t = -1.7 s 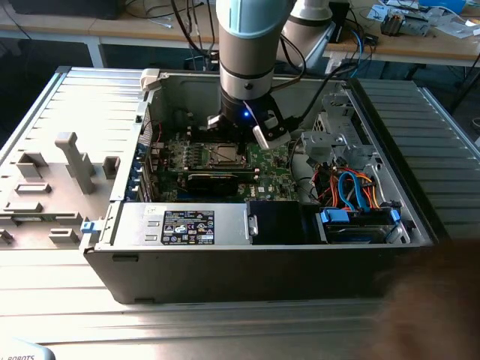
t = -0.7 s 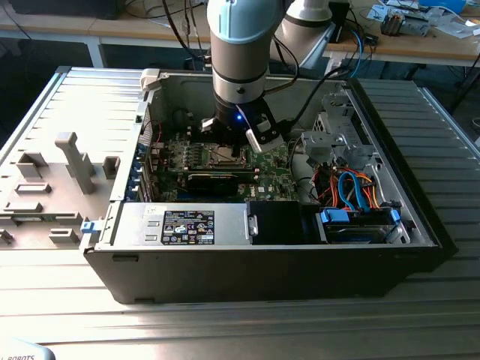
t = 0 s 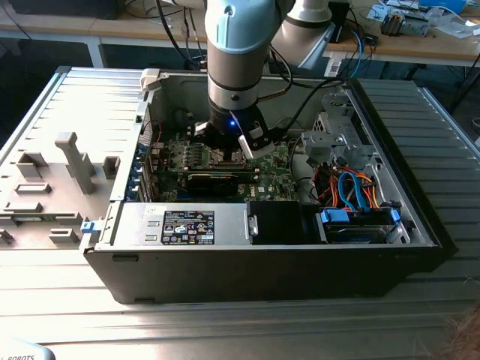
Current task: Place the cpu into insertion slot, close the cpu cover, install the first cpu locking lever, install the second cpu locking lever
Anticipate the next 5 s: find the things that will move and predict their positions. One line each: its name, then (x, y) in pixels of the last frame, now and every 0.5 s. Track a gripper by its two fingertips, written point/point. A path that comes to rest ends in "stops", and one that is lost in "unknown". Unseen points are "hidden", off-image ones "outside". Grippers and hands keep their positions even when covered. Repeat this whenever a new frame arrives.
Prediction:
gripper: (229, 156)/(228, 156) (228, 156)/(228, 156) (223, 157)/(223, 157) (221, 157)/(221, 157) (219, 158)/(219, 158) (215, 159)/(215, 159) (212, 161)/(211, 161) (210, 162)/(209, 162) (208, 163)/(207, 163) (207, 164)/(207, 164) (209, 160)/(208, 160)

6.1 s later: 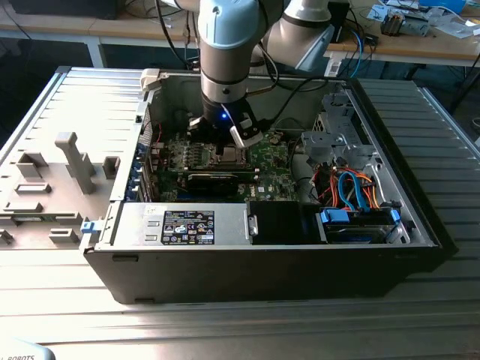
gripper: (221, 151)/(221, 151) (222, 147)/(222, 147) (223, 145)/(222, 145) (223, 144)/(222, 144) (223, 143)/(222, 143) (223, 141)/(222, 141) (223, 139)/(223, 139) (224, 142)/(224, 142) (227, 141)/(227, 141) (227, 138)/(227, 138) (227, 137)/(227, 137)

